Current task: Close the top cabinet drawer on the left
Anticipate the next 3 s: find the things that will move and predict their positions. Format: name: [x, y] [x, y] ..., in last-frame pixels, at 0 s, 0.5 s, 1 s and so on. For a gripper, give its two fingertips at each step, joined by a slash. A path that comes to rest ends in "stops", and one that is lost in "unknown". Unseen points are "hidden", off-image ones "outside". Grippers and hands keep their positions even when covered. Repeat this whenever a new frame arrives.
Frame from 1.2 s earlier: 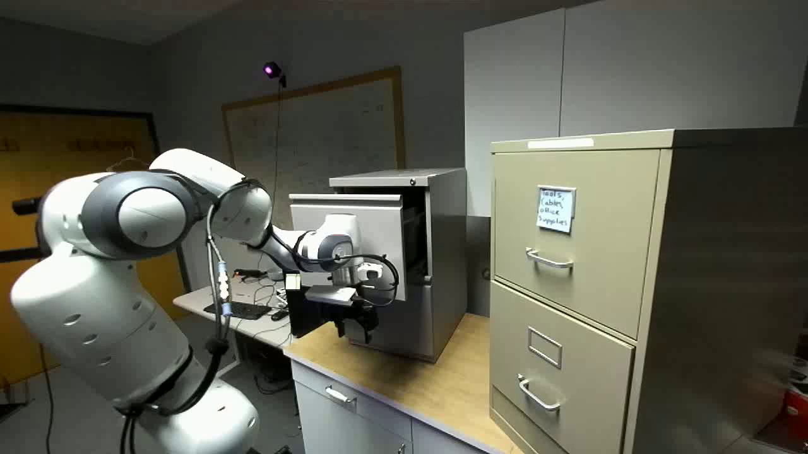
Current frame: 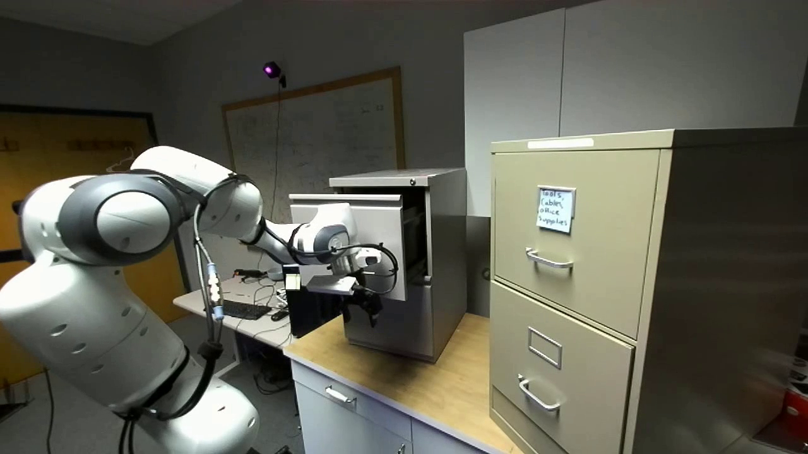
gripper: [374, 325]/[349, 321] [372, 297]/[357, 296] [359, 266]/[359, 266] [346, 231]/[346, 231] [337, 205]/[337, 205] [339, 210]/[339, 209] [347, 208]/[347, 208]

